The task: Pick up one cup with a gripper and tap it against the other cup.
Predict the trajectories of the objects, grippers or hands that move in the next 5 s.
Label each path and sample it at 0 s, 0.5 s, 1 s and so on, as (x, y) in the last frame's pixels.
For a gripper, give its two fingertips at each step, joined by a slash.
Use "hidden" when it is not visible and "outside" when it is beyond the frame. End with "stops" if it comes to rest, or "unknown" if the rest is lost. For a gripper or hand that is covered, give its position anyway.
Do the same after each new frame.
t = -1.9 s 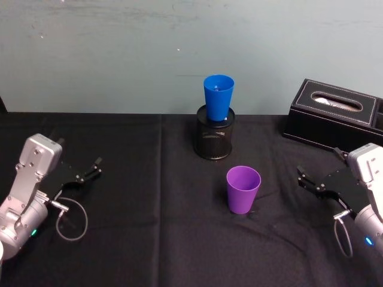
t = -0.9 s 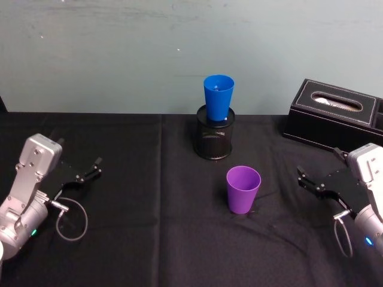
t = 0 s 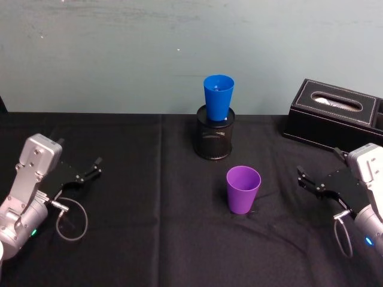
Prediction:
robot's right gripper: (300, 171)/(334, 153) (300, 171)/(334, 153) (300, 171)/(334, 153) (300, 171)/(334, 153) (300, 171)/(334, 153) (300, 171)/(334, 153) (300, 171)/(334, 153) (300, 171)/(334, 153) (297, 173)/(330, 155) (291, 181)/(324, 162) (276, 191)/(307, 172)

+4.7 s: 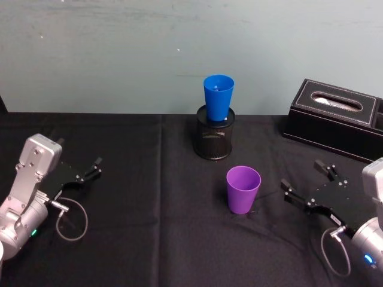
robot's right gripper: (284, 185)/(315, 166) (270, 197)/(300, 177) (253, 203)/(281, 182) (241, 205)/(270, 183) (241, 204)/(269, 183) (240, 203)/(268, 183) (234, 199)/(260, 178) (230, 195)/(256, 175) (225, 193)/(251, 173) (225, 194)/(251, 173) (227, 191)/(248, 175)

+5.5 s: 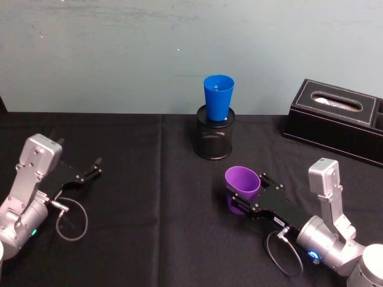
purple plastic cup: (242, 189) (245, 179) (248, 169) (255, 152) (265, 128) (266, 122) (265, 116) (264, 109) (259, 89) (256, 76) (251, 64)
robot's right gripper: (228, 190)/(247, 176) (228, 190)/(247, 176) (228, 179)/(247, 164) (240, 153)/(262, 140) (249, 125)/(274, 112) (250, 123)/(274, 111) (250, 124)/(274, 112) (248, 107)/(273, 95) (244, 87)/(267, 76) (242, 74)/(265, 63) (236, 62)/(259, 51)

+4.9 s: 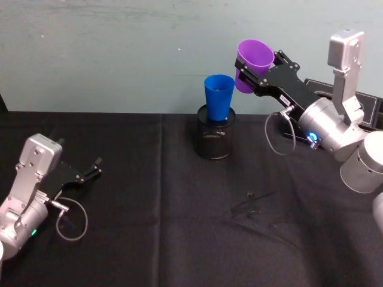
purple plastic cup: (253, 65) (244, 61) (241, 63) (242, 75) (240, 80) (239, 83) (242, 86) (248, 94) (253, 101) (257, 115) (259, 120)
robot's right gripper: (237, 63)/(261, 52) (228, 59)/(250, 48) (225, 62)/(247, 50) (227, 74)/(249, 62) (226, 80)/(247, 69) (225, 81)/(246, 70) (227, 84)/(248, 73) (232, 91)/(254, 80) (239, 98)/(262, 87) (242, 113)/(265, 101) (244, 118)/(267, 105)

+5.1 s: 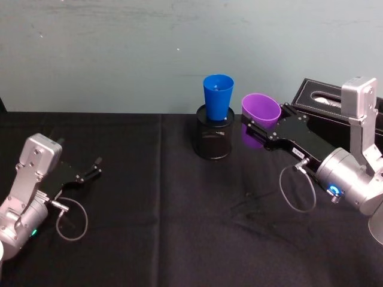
purple plastic cup: (259, 120) (259, 120) (259, 120) (258, 130) (257, 142) (254, 155) (254, 166) (252, 176) (250, 183) (251, 186) (252, 188)
robot's right gripper: (244, 118)/(266, 105) (243, 118)/(266, 105) (243, 118)/(266, 105) (244, 124)/(266, 110) (242, 140)/(263, 127) (240, 151)/(261, 139) (240, 164)/(260, 152) (237, 176)/(257, 163) (237, 182)/(256, 170) (237, 184)/(256, 173) (238, 185)/(257, 174)

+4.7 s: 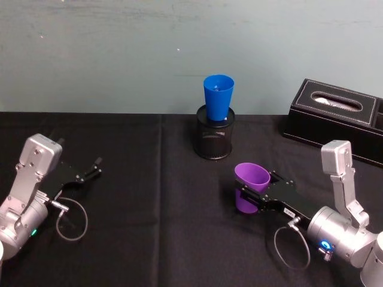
robot's right gripper: (237, 184)/(257, 173) (238, 185)/(257, 174) (236, 186)/(260, 173) (235, 187)/(261, 172) (235, 186)/(261, 171) (234, 179)/(261, 162) (235, 172)/(262, 154) (234, 172)/(262, 154) (237, 170)/(265, 153) (254, 160)/(284, 146) (272, 156)/(304, 144)

